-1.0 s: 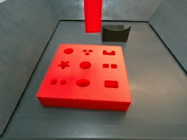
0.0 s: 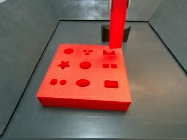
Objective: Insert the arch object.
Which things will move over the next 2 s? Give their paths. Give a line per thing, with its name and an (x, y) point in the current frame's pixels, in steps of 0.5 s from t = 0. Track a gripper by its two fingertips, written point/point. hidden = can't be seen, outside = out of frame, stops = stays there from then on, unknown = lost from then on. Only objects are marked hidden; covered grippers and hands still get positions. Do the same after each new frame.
red arch peg: (118, 22) (114, 30) (110, 32) (105, 41) (106, 46)
red block with shaped holes: (86, 73) (86, 73) (84, 73) (81, 74) (82, 75)
robot gripper: (110, 9)/(128, 9) (107, 20)/(124, 19) (102, 21)/(120, 21) (98, 31)/(114, 31) (99, 37)/(115, 37)

